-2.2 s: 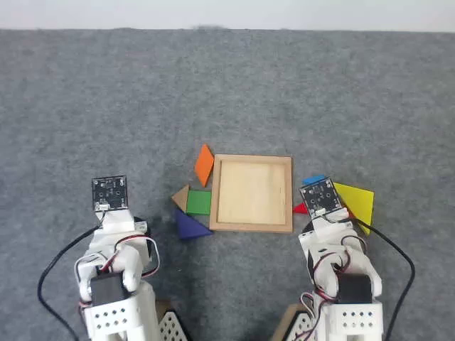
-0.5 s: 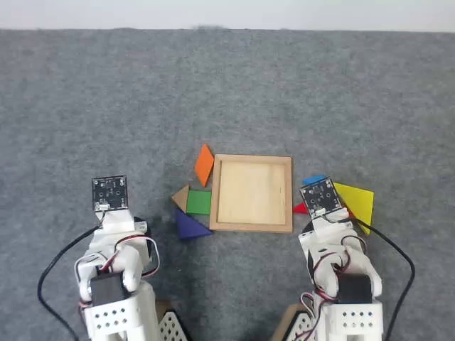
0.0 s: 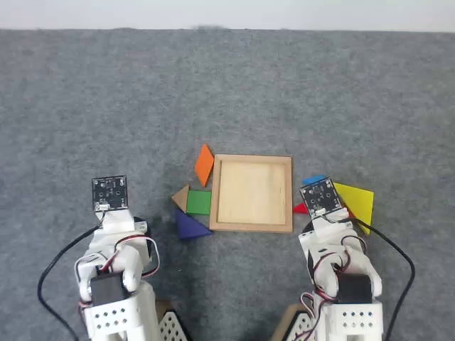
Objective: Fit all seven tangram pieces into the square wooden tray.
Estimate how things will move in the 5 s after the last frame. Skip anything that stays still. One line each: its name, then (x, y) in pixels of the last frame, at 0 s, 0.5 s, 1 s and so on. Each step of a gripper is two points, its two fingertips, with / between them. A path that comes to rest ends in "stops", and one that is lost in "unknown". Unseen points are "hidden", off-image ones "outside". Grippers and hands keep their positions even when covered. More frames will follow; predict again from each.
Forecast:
large red triangle: (324, 204) (324, 204) (324, 204) (324, 204) (324, 204) (324, 204) (324, 204) (325, 203) (331, 200) (333, 195) (308, 187)
large yellow triangle: (358, 203) (358, 203) (358, 203) (358, 203) (358, 203) (358, 203) (358, 203) (359, 203) (365, 208) (369, 214) (369, 217)
right gripper: (321, 230)/(328, 227) (321, 230)/(328, 227) (324, 228)/(331, 224) (326, 225)/(333, 221) (324, 215)/(335, 206) (318, 198)/(337, 182) (315, 209)/(335, 183) (315, 211)/(335, 185) (321, 209)/(341, 186) (323, 203)/(345, 183) (297, 193)/(322, 177)

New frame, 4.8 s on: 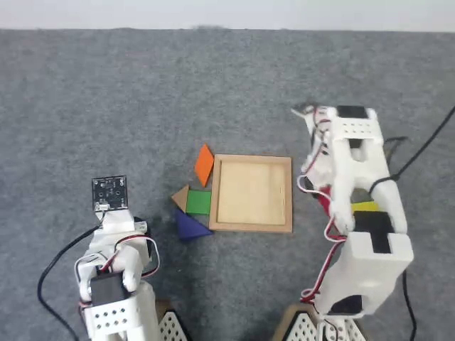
large red triangle: (330, 188) (274, 185) (238, 193) (232, 192) (236, 191) (232, 193) (228, 195) (225, 198) stops
right gripper: (319, 197)/(343, 178) (264, 188)/(291, 176) (229, 194)/(256, 186) (223, 192)/(250, 186) (228, 187)/(256, 181) (232, 190)/(258, 182) (236, 193)/(260, 183) (237, 196)/(259, 184) (245, 190)/(268, 180) (253, 185)/(276, 176) (301, 199)/(322, 185)

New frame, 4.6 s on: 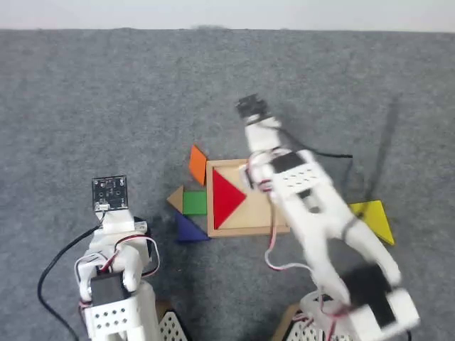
large yellow triangle: (370, 217) (370, 217) (370, 217) (370, 217) (370, 217) (368, 216) (366, 215) (363, 214) (363, 214) (360, 214) (356, 215)
right gripper: (255, 184)/(277, 175) (312, 202)/(333, 187) (359, 218)/(379, 198) (363, 226)/(383, 202) (363, 229)/(382, 203) (364, 223)/(383, 199) (365, 217)/(385, 195) (367, 211)/(386, 191) (360, 222)/(380, 199) (359, 225)/(378, 202) (359, 226)/(377, 204)

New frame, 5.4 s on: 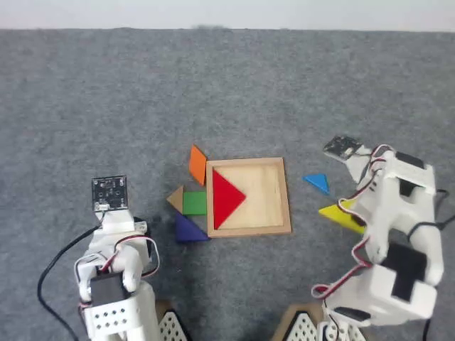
large yellow triangle: (353, 215) (349, 218) (349, 218) (346, 221) (342, 226) (346, 225) (357, 219) (367, 214) (376, 205) (384, 193) (389, 184)
right gripper: (358, 227)/(376, 205) (349, 220)/(369, 199) (349, 221)/(370, 199) (361, 220)/(382, 199) (375, 215)/(398, 198) (374, 214)/(398, 198) (363, 217)/(389, 199) (353, 220)/(380, 200) (357, 211)/(383, 190) (370, 194)/(393, 173) (382, 189)/(400, 167)

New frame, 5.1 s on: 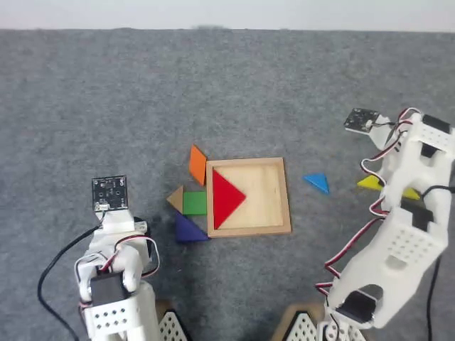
large yellow triangle: (390, 182) (392, 180) (386, 185) (380, 190) (374, 195) (374, 196) (374, 198) (374, 214) (375, 215) (378, 214) (377, 211)
right gripper: (385, 189)/(401, 167) (386, 188)/(402, 166) (387, 194)/(405, 173) (389, 201)/(408, 180) (390, 207)/(410, 188) (382, 201)/(402, 182) (374, 195)/(395, 176) (368, 215)/(390, 196) (364, 226)/(390, 206) (363, 226)/(389, 207) (364, 223)/(385, 206)

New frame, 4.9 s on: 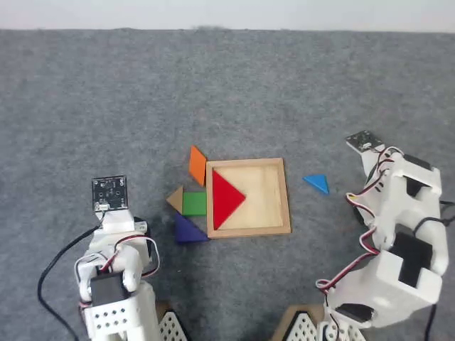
large yellow triangle: (378, 213) (373, 204) (369, 198) (366, 208) (369, 211) (373, 218) (373, 218) (373, 216) (372, 214) (355, 203) (312, 181)
right gripper: (364, 224)/(387, 207) (365, 218)/(379, 201) (370, 205)/(377, 195) (360, 207)/(370, 199) (368, 207)/(378, 199) (381, 216)/(391, 207) (373, 225)/(388, 213) (368, 224)/(386, 210) (363, 224)/(384, 208) (343, 213)/(366, 197) (301, 189)/(323, 173)

